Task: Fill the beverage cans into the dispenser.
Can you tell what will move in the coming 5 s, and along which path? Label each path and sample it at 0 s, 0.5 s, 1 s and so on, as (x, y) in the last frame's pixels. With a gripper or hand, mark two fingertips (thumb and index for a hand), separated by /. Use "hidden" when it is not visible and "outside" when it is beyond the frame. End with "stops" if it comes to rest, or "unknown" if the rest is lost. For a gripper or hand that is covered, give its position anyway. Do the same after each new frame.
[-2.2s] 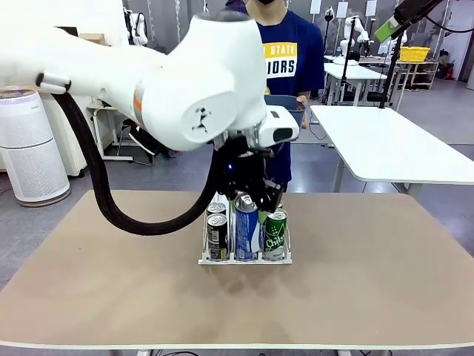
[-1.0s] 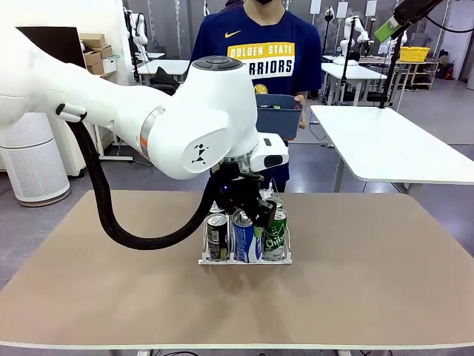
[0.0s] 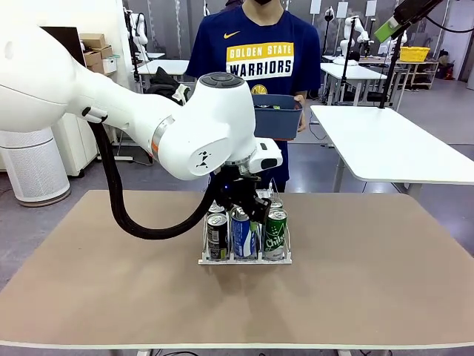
hand on the left: outside outside outside (212, 94)/(210, 121) (212, 94)/(210, 121) outside outside outside outside (215, 96)/(213, 122) (214, 94)/(198, 118)
robot's left gripper: (255, 227)/(235, 218) (255, 212)/(235, 205) (257, 217)/(237, 210) (257, 225)/(238, 219) (257, 226)/(237, 220) (261, 216)/(233, 208) (260, 208)/(229, 198) (261, 210)/(229, 200) (261, 206)/(230, 196) (217, 164)/(187, 153) (177, 112)/(145, 101)

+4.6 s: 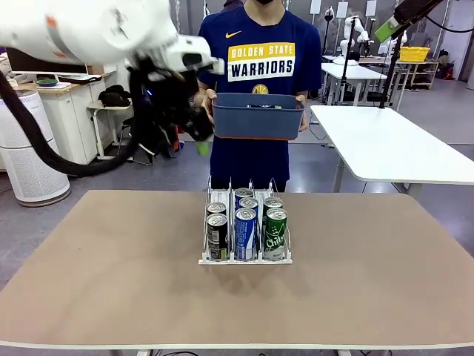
black can: hidden hidden hidden hidden hidden hidden (243, 84) (212, 66) (168, 65) (156, 71) (155, 73)
blue-gray plastic bin: (258, 116) (257, 115) (257, 114) (257, 113) (256, 113) (255, 112) (256, 111) (259, 112) (253, 116) (245, 118) (244, 119)
hand on the left: (215, 96)/(213, 122) (214, 94)/(195, 117) (230, 94)/(223, 107) (245, 95)/(251, 101) (246, 92)/(253, 99) (243, 87)/(250, 96) (235, 76)/(244, 85) (202, 66)/(210, 74) (178, 67)/(161, 77) (174, 72)/(148, 83) (173, 74)/(148, 86)
hand on the right: (297, 98)/(303, 127) (294, 97)/(302, 125) (293, 96)/(303, 125) (294, 96)/(302, 124) (293, 95)/(301, 124) (293, 95)/(300, 123) (294, 93)/(301, 122) (296, 93)/(304, 123) (290, 98)/(298, 127) (283, 101)/(290, 131) (283, 101)/(290, 131)
robot's left gripper: (205, 153)/(176, 142) (171, 105)/(138, 94) (165, 99)/(132, 87) (155, 91)/(126, 83) (131, 57)/(111, 48) (140, 47)/(122, 39) stops

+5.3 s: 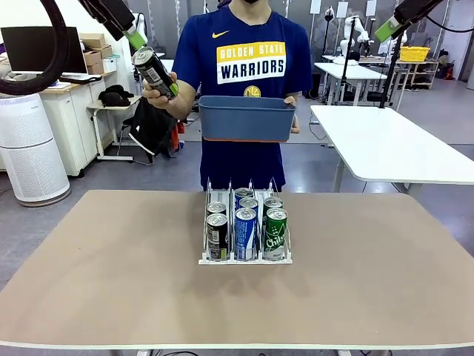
blue-gray plastic bin: (247, 119) (252, 121) (254, 121) (255, 122) (257, 122) (258, 122) (258, 122) (260, 122) (262, 121) (259, 121) (257, 120)
hand on the left: (173, 74)/(148, 86) (176, 77)/(151, 89) (175, 75)/(153, 90) (175, 74)/(155, 91) (174, 73)/(156, 91) (173, 73)/(155, 92) (172, 74)/(155, 93) (172, 74)/(154, 93) (171, 74)/(154, 93) (173, 73)/(154, 93) (177, 69)/(145, 93)
hand on the right: (285, 100)/(293, 131) (290, 102)/(298, 131) (292, 102)/(300, 132) (294, 103)/(302, 133) (296, 104)/(304, 133) (297, 104)/(304, 133) (297, 104)/(305, 133) (299, 104)/(306, 133) (301, 104)/(308, 133) (299, 103)/(306, 133) (295, 102)/(303, 132)
robot's left gripper: (140, 47)/(122, 38) (143, 53)/(126, 42) (144, 60)/(127, 48) (149, 63)/(131, 51) (154, 70)/(136, 58) (159, 75)/(141, 64) (162, 78)/(147, 69) (158, 76)/(148, 70) stops

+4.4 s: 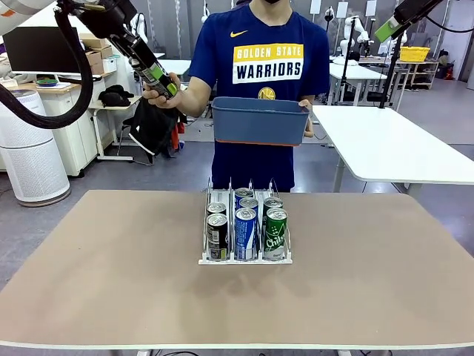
black can: (155, 75) (155, 75) (155, 75) (155, 76) (155, 76) (163, 83) (180, 113) (195, 152) (208, 169) (220, 186) (226, 202)
hand on the left: (173, 74)/(156, 93) (176, 70)/(146, 93) (179, 66)/(137, 92) (167, 80)/(134, 105) (155, 109)/(157, 129) (208, 97)/(211, 128) (209, 97)/(211, 127) (210, 96)/(212, 126) outside outside outside
hand on the right: (299, 103)/(307, 133) (296, 103)/(303, 133) (292, 102)/(300, 132) (290, 102)/(298, 132) (290, 102)/(299, 131) (294, 98)/(303, 126) stops
robot's left gripper: (159, 76)/(148, 70) (159, 76)/(148, 70) (159, 76)/(148, 70) (159, 76)/(148, 70) (159, 76)/(148, 70) (166, 79)/(155, 73) (192, 111)/(177, 105) (197, 145)/(184, 139) (201, 145)/(187, 140) (228, 174)/(209, 166) (244, 211)/(226, 200)

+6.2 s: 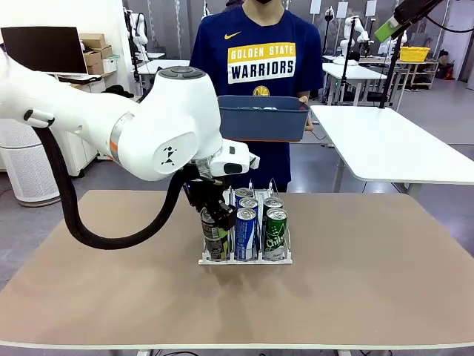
robot's left gripper: (224, 234)/(209, 222) (228, 230)/(213, 218) (225, 229)/(210, 218) (222, 227)/(207, 217) (224, 235)/(209, 226) (226, 238)/(211, 230) (230, 236)/(207, 225) (225, 218)/(196, 204) (224, 215)/(194, 202) (224, 216)/(195, 203) (218, 196)/(191, 182)

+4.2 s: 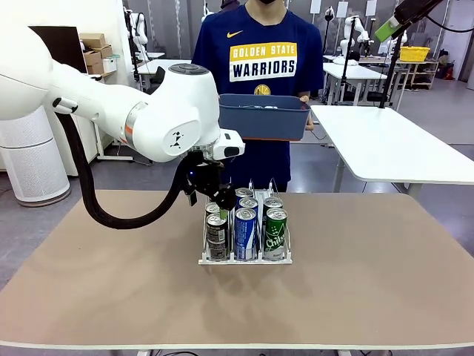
green can: (259, 114) (259, 114) (258, 113) (259, 113) (259, 112) (258, 113) (259, 116) (260, 104) (272, 65) (305, 13) (338, 56)
blue-gray plastic bin: (262, 117) (262, 117) (262, 116) (263, 117) (262, 117) (261, 117) (260, 119) (258, 120) (258, 116) (247, 116) (236, 116)
hand on the left: (219, 97)/(219, 127) (219, 97)/(219, 127) (218, 98)/(218, 127) (225, 98)/(219, 128) (225, 102)/(218, 129) (224, 104)/(218, 131) (224, 105)/(217, 131) (223, 104)/(215, 131) (221, 102)/(215, 129) (213, 102)/(203, 128) (203, 102)/(191, 126)
hand on the right: (301, 99)/(307, 127) (301, 99)/(307, 127) (300, 98)/(307, 126) (301, 99)/(308, 127) (282, 86)/(286, 104) (259, 99)/(264, 108) (262, 105)/(267, 113) (267, 95)/(259, 110) (281, 62)/(267, 73) (305, 22)/(297, 30) (335, 62)/(343, 68)
robot's left gripper: (224, 216)/(194, 203) (224, 216)/(195, 203) (194, 163)/(169, 150) (163, 87)/(143, 75) (164, 69)/(144, 58) (165, 70)/(144, 59) (162, 53)/(141, 42) stops

